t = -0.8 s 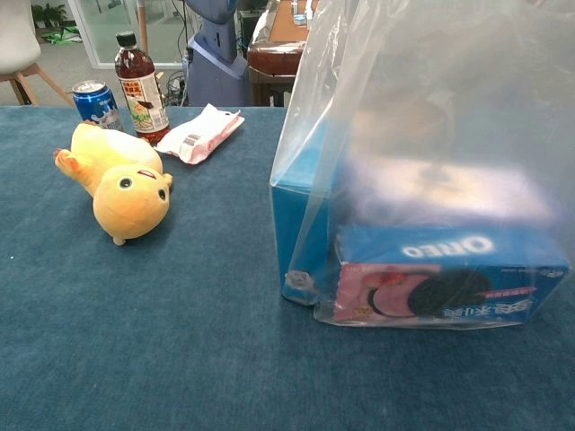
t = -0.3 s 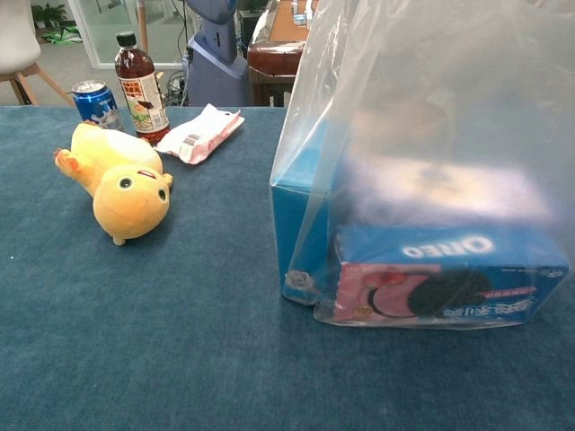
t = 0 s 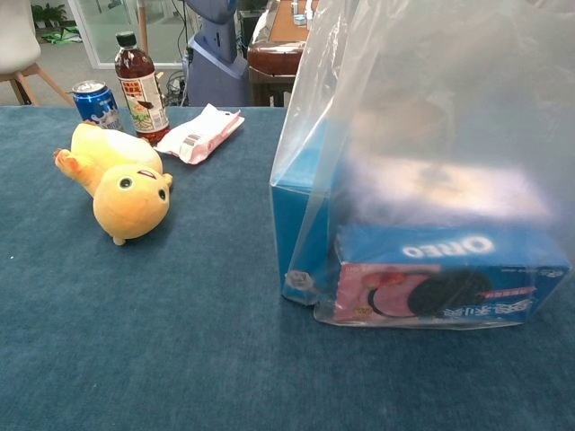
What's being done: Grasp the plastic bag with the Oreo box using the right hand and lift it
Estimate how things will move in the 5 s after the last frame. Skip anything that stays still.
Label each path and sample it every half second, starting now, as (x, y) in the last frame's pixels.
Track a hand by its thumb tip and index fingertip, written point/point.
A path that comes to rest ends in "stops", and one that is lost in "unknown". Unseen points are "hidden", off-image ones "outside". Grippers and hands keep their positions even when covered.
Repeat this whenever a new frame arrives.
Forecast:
right robot hand: outside outside outside outside outside outside (404, 2)/(352, 8) (391, 1)/(332, 8) outside outside outside

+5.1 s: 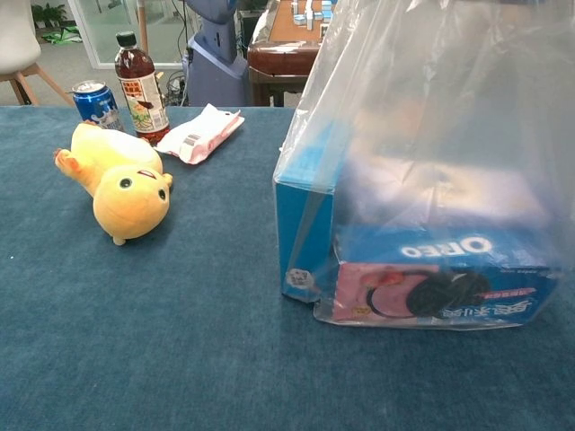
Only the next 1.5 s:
translucent plastic bag with Oreo boxes: (429, 163) (431, 158) (415, 106) (361, 121)

